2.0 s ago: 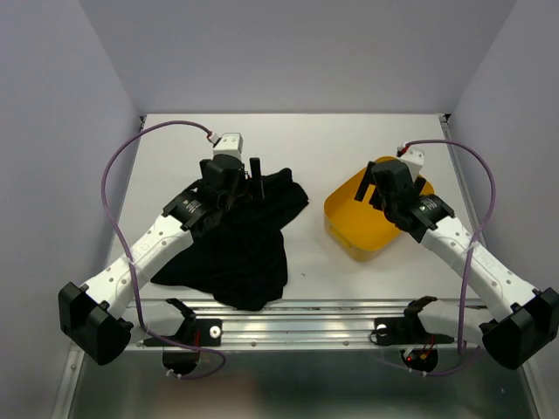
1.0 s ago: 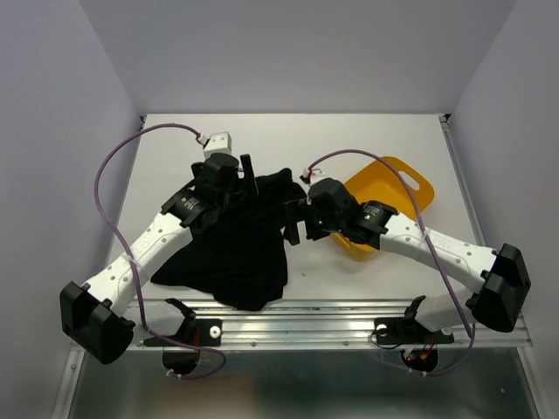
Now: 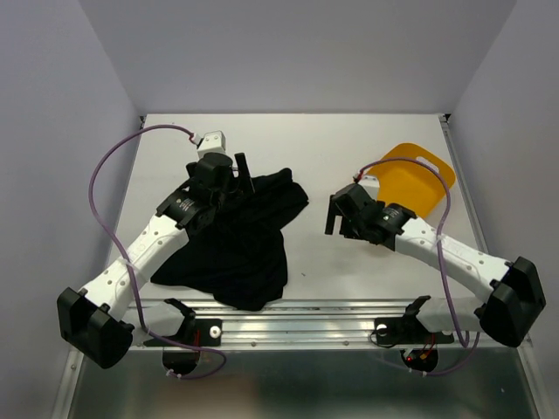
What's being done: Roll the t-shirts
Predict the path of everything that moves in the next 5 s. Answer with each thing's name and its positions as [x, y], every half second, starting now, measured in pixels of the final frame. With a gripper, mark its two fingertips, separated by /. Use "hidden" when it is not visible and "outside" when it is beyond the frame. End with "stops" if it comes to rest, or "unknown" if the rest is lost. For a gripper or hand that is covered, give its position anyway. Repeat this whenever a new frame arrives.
black t-shirt: [232, 240] [232, 240] [232, 240] [233, 240] [236, 237] [220, 159] [206, 161] [206, 178] [248, 177] [265, 177] [265, 177]
robot's left gripper: [218, 184]/[248, 179] [216, 187]/[246, 181] [209, 203]/[237, 195] [201, 224]/[223, 216] [212, 208]/[212, 208] [165, 122]/[165, 122] [134, 101]/[134, 101] [160, 96]/[160, 96] [206, 117]/[231, 109] [189, 160]/[212, 151] [193, 245]/[209, 232]
robot's right gripper: [330, 225]/[360, 229] [296, 198]/[324, 200] [328, 197]/[356, 202] [285, 183]/[311, 187] [269, 175]/[269, 175] [277, 112]/[277, 112] [262, 129]/[262, 129] [287, 119]/[287, 119] [306, 111]/[318, 114] [306, 159]/[325, 162] [298, 203]/[316, 205]

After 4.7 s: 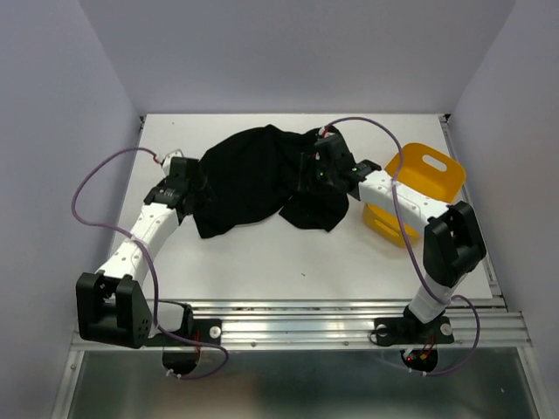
black t-shirt: [265, 177] [265, 177] [266, 176] [269, 171] [259, 167] [264, 187] [274, 203] stops
robot's left gripper: [190, 208]/[209, 198] [198, 239]/[209, 229] [205, 229]/[205, 229] [195, 199]/[195, 199] [167, 160]/[167, 160] [172, 211]/[172, 211] [176, 218]/[176, 218] [175, 217]/[175, 217] [174, 217]/[174, 217] [172, 219]/[172, 218] [171, 244]/[186, 225]
robot's right gripper: [297, 185]/[315, 187] [300, 202]/[317, 204] [307, 207]/[326, 209] [309, 220]/[309, 220] [312, 144]/[312, 144] [331, 220]/[344, 219] [331, 250]/[347, 254] [333, 271]/[354, 282] [334, 275]/[350, 286] [339, 278]/[339, 278] [346, 276]/[350, 279]

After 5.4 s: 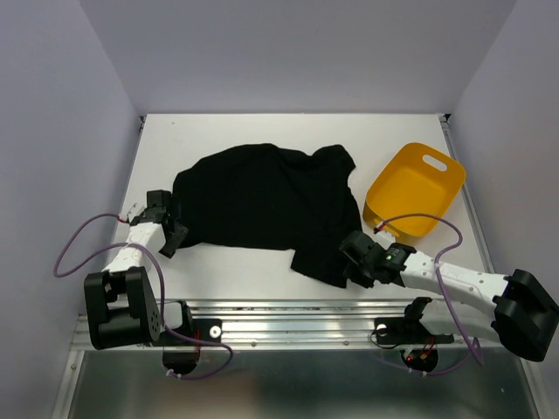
black t-shirt: [271, 205] [272, 203] [265, 175] [264, 170] [266, 189] [266, 189] [266, 189] [266, 190] [266, 190] [267, 192] [268, 195]
yellow plastic basket: [413, 194] [413, 194] [425, 178] stops
robot's left gripper: [173, 251]/[181, 239] [182, 230]/[182, 230] [173, 170]/[173, 170] [168, 187]/[168, 187] [157, 222]/[171, 209] [165, 232]/[175, 221] [172, 220]/[172, 220] stops
robot's right gripper: [345, 274]/[352, 278] [341, 272]/[341, 272] [332, 185]/[332, 185] [346, 183]/[346, 183] [351, 232]/[373, 242] [347, 230]/[371, 241] [341, 243]/[363, 255] [332, 252]/[346, 256] [329, 244]/[329, 244] [332, 281]/[349, 284] [329, 260]/[346, 271]

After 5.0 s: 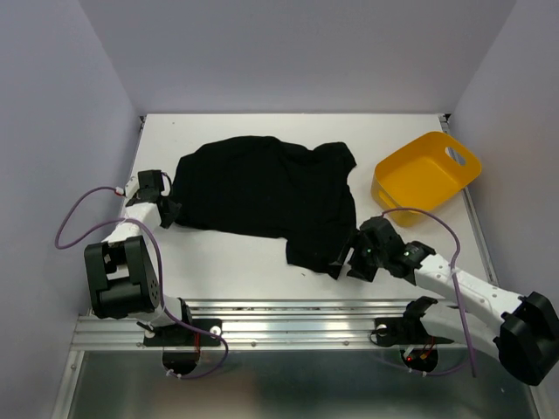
black t-shirt: [268, 195] [268, 195] [268, 194] [267, 188] [259, 179] [239, 158] [234, 163] [215, 181] [237, 203] [256, 172] [250, 147]
robot's left gripper: [174, 217]/[174, 217] [174, 217]/[174, 217] [174, 217]/[174, 217] [164, 189]/[164, 189] [163, 173]/[163, 173] [111, 66]/[111, 66] [77, 42]/[77, 42] [41, 55]/[41, 55] [132, 88]/[132, 88] [141, 91]/[141, 91] [118, 61]/[118, 61]
robot's right gripper: [329, 261]/[346, 272] [319, 261]/[333, 268] [328, 260]/[328, 260] [330, 210]/[330, 210] [324, 190]/[324, 190] [338, 97]/[338, 97] [386, 90]/[386, 90] [401, 96]/[401, 96] [332, 130]/[332, 130] [342, 122]/[342, 122] [364, 100]/[364, 100]

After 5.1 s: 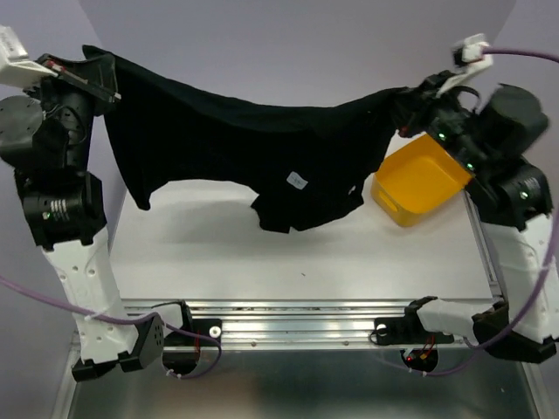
black t-shirt: [249, 144] [247, 180] [246, 216] [246, 229] [253, 211] [256, 202] [256, 200] [250, 207] [245, 211] stops
robot's left gripper: [107, 53]/[107, 53] [3, 74]/[3, 74] [105, 75]/[105, 75] [174, 139]/[174, 139] [185, 116]/[185, 116] [192, 113]/[192, 113] [192, 117]/[192, 117] [185, 126]/[185, 126] [181, 128]/[181, 128] [177, 124]/[177, 124] [174, 133]/[174, 133]
robot's right gripper: [380, 91]/[380, 91] [493, 102]/[493, 102] [385, 133]/[385, 133] [350, 171]/[350, 171] [351, 164]/[351, 164] [353, 150]/[353, 150] [343, 172]/[343, 172] [323, 192]/[323, 192] [321, 198]/[321, 198] [312, 204]/[312, 204] [307, 215]/[307, 215]

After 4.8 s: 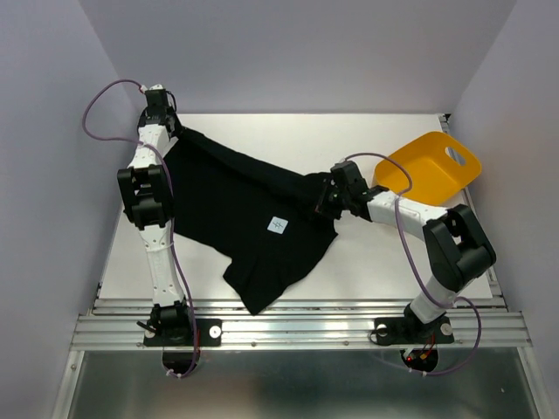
robot's left gripper: [176, 132]/[176, 132] [173, 135]/[173, 135] [173, 144]/[173, 144] [171, 151]/[171, 151] [162, 155]/[179, 148] [184, 147]/[200, 141] [188, 159]/[203, 154] stops
robot's right gripper: [308, 213]/[308, 213] [305, 215]/[305, 215] [301, 213]/[301, 213] [301, 237]/[301, 237] [306, 238]/[318, 242] [299, 219]/[309, 221] [321, 195]/[332, 198] [324, 198]/[330, 201] [328, 200]/[328, 200] [328, 207]/[335, 210] [323, 210]/[329, 213]

